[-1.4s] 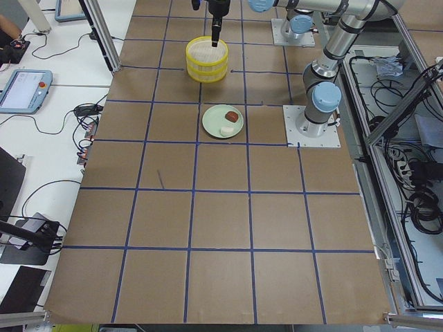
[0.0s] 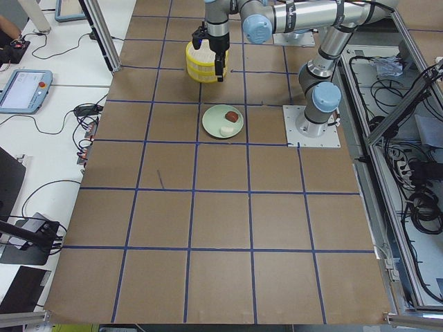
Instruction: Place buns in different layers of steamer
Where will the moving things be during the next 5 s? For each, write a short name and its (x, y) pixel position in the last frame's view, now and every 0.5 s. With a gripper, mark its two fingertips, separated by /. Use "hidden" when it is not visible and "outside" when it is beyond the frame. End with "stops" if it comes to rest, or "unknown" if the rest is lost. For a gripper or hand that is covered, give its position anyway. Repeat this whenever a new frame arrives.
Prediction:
white bun: (226, 131) (226, 131) (226, 131) (226, 131) (226, 131) (223, 129) (217, 127) (210, 113) (202, 99) (195, 84) (194, 61)
yellow steamer layer: (207, 54) (207, 54) (207, 54) (207, 54) (207, 54) (207, 54) (207, 54) (205, 46) (203, 37) (200, 28) (202, 25)
robot's left gripper: (220, 81)/(222, 68) (220, 107)/(222, 94) (223, 126)/(224, 114) (228, 132)/(229, 119) (229, 134)/(230, 122) (229, 131)/(230, 127) (222, 127)/(222, 126) (207, 109)/(207, 108) (201, 99)/(202, 99) (198, 87)/(198, 86) (195, 61)/(195, 61)
robot's right gripper: outside outside outside (200, 10)/(199, 1) (200, 34)/(199, 25) (205, 42)/(204, 33) (208, 43)/(207, 39) (208, 40)/(208, 40) (206, 33)/(206, 32) (202, 18)/(202, 17) (202, 12)/(202, 11)

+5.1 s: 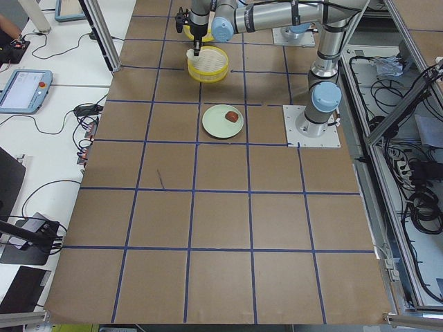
white bun: (194, 55) (196, 58) (197, 61) (199, 65) (199, 65) (199, 64) (199, 64) (199, 64) hidden hidden hidden
yellow steamer layer: (203, 24) (203, 23) (204, 21) (205, 19) (204, 18) (202, 21) (201, 29) (202, 37) (203, 42) (205, 48) (206, 51)
robot's left gripper: (196, 57)/(196, 57) (204, 48)/(204, 48) (207, 54)/(206, 51) (201, 59)/(201, 47) (202, 75)/(204, 63) (219, 95)/(221, 84) (229, 104)/(231, 94) (229, 111)/(231, 101) (228, 117)/(230, 107) (231, 119)/(233, 111) (232, 117)/(232, 114)
robot's right gripper: (203, 12)/(203, 11) (204, 7)/(204, 6) (204, 6)/(204, 6) (204, 6)/(204, 6) (204, 5)/(204, 4) (203, 7)/(203, 6) (204, 17)/(205, 16) (208, 25)/(208, 24) (210, 35)/(211, 34) (211, 37)/(212, 36) (212, 39)/(212, 38)

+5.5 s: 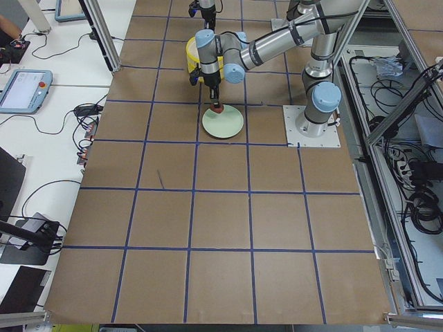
brown bun: (217, 108) (208, 89) (205, 80) (203, 72) (202, 65) (203, 60) (204, 55) (203, 52) (201, 50) (199, 49) (197, 52)
robot's left gripper: (217, 108)/(218, 106) (208, 89)/(208, 87) (207, 82)/(207, 81) (205, 75)/(205, 74) (203, 65)/(203, 63) (204, 62)/(204, 60) (205, 58)/(205, 57) (205, 43)/(206, 42) (202, 37)/(202, 36) (206, 45)/(207, 38) (204, 53)/(206, 41)
robot's right gripper: (213, 39)/(213, 39) (214, 40)/(214, 39) (214, 41)/(214, 40) (213, 41)/(213, 40) (213, 41)/(214, 40) (212, 42)/(214, 36) (202, 17)/(205, 7) outside outside stops

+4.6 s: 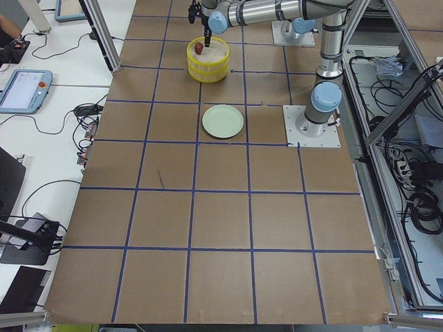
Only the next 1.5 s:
robot's left gripper: (207, 46)/(208, 38) (204, 54)/(206, 41) (212, 51)/(212, 37) (218, 48)/(217, 33)

